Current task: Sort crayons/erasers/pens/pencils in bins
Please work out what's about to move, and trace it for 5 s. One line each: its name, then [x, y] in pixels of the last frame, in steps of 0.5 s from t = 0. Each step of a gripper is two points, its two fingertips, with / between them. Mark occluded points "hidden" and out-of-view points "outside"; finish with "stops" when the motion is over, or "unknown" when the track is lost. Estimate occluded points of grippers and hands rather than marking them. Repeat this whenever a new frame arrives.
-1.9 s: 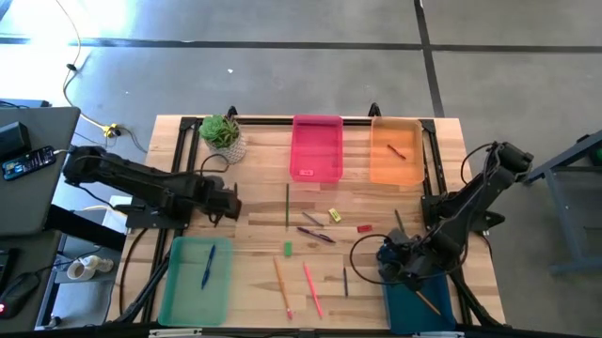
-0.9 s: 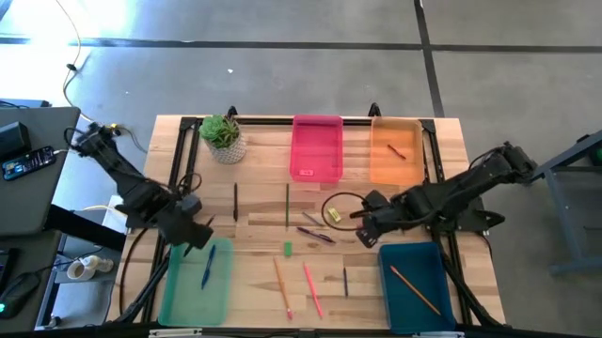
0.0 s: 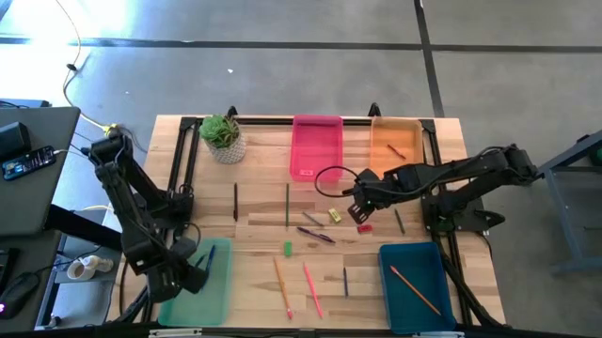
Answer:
robot's left gripper: [187, 279]/[188, 279] [188, 278]/[191, 279] [195, 272]/[201, 276] [226, 236]/[229, 238] [235, 215]/[238, 218] [237, 205]/[241, 209] [240, 200]/[244, 203] [242, 200]/[246, 202] [242, 196]/[246, 199] [235, 193]/[239, 196] [232, 191]/[236, 193]
robot's right gripper: [358, 205]/[363, 201] [339, 206]/[343, 201] [332, 206]/[335, 200] [338, 207]/[342, 201] [354, 218]/[356, 211] [364, 231]/[363, 220] [364, 234]/[363, 225] [365, 235]/[364, 225] [365, 231]/[364, 228] [354, 226]/[354, 223] [330, 185]/[331, 183]

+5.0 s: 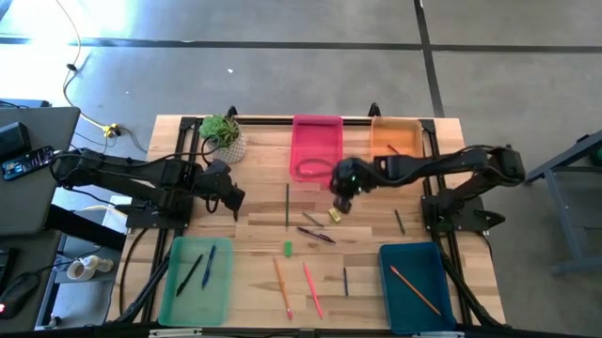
robot's left gripper: [232, 191]/[236, 193] [232, 186]/[237, 188] [239, 178]/[244, 179] [250, 174]/[254, 176] [254, 182]/[257, 183] [260, 188]/[264, 191] [270, 198]/[275, 200] [281, 207]/[286, 208] stops
robot's right gripper: [331, 189]/[332, 187] [321, 143]/[323, 141] [320, 156]/[322, 154] [325, 166]/[326, 164] [324, 167]/[328, 163] [327, 164]/[331, 159] [338, 162]/[343, 157] [345, 161]/[350, 156] stops

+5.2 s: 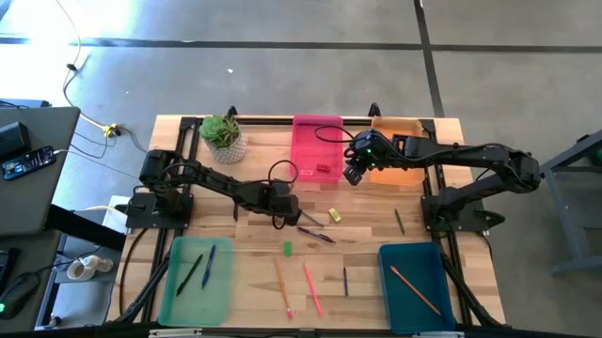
green pencil: hidden hidden hidden hidden hidden [340, 197] [340, 197] [340, 197] [360, 215] [384, 239] [398, 267]
robot's left gripper: [279, 206]/[281, 207] [278, 211]/[278, 211] [281, 215]/[281, 215] [296, 219]/[297, 220] [330, 209]/[330, 209] [338, 201]/[338, 201] [338, 200]/[338, 201] [337, 201]/[338, 202] [331, 200]/[332, 206] stops
robot's right gripper: [346, 162]/[350, 157] [346, 162]/[350, 157] [355, 170]/[358, 165] [365, 183]/[366, 177] [366, 194]/[365, 187] [354, 190]/[354, 183] [340, 196]/[340, 189] [341, 194]/[341, 193] [358, 215]/[358, 214] [381, 244]/[381, 244] [407, 266]/[407, 266]

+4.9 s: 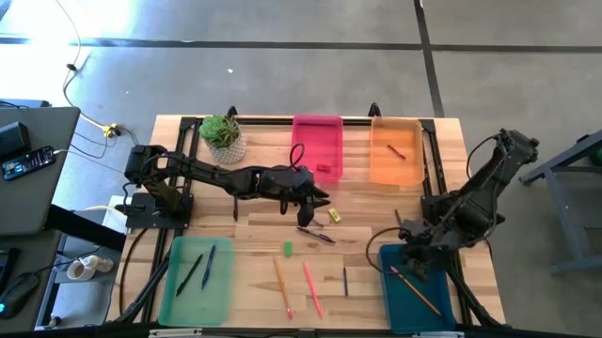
green pencil: [399, 263] [396, 282] [392, 287] stops
robot's left gripper: [328, 198]/[329, 203] [323, 196]/[324, 201] [294, 186]/[296, 191] [270, 183]/[272, 188] [250, 196]/[253, 201] [258, 199]/[260, 203] [260, 198]/[262, 202] [263, 197]/[265, 201] stops
robot's right gripper: [404, 262]/[404, 262] [405, 283]/[405, 283] [406, 284]/[407, 282] [401, 283]/[405, 280] [386, 263]/[389, 262] [379, 229]/[382, 227] [399, 220]/[403, 218] [397, 219]/[401, 218] [393, 218]/[401, 216] [394, 217]/[402, 215] [398, 217]/[399, 217]

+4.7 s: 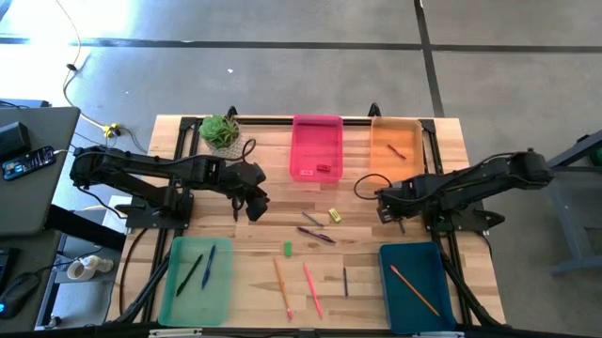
dark green crayon: [400, 222] [400, 221] [384, 210] [380, 168] [390, 157] [389, 160] [385, 164] stops
robot's left gripper: [267, 196]/[269, 200] [267, 196]/[269, 200] [267, 196]/[269, 200] [267, 194]/[269, 198] [269, 194]/[271, 197] [276, 204]/[279, 207] [273, 221]/[278, 226] [280, 229]/[284, 233] [281, 231]/[284, 233] [283, 240]/[285, 241] [287, 242]/[292, 244]
robot's right gripper: [396, 218]/[402, 216] [398, 217]/[398, 217] [381, 206]/[381, 206] [379, 161]/[379, 161] [390, 150]/[390, 150] [387, 156]/[387, 156] [384, 160]/[389, 157] [384, 150]/[389, 147] [387, 154]/[392, 151] stops

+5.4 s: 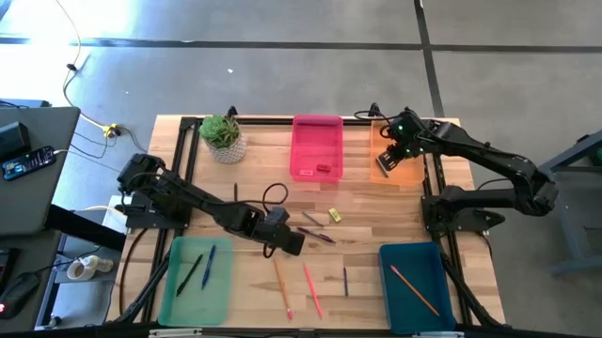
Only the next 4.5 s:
robot's left gripper: [290, 242]/[297, 245] [293, 236]/[299, 238] [279, 230]/[283, 231] [284, 232]/[285, 232] [283, 237]/[289, 238] [286, 246]/[296, 249] [284, 246]/[293, 249] [282, 247]/[288, 249] [285, 247]/[288, 248] [307, 231]/[310, 232]

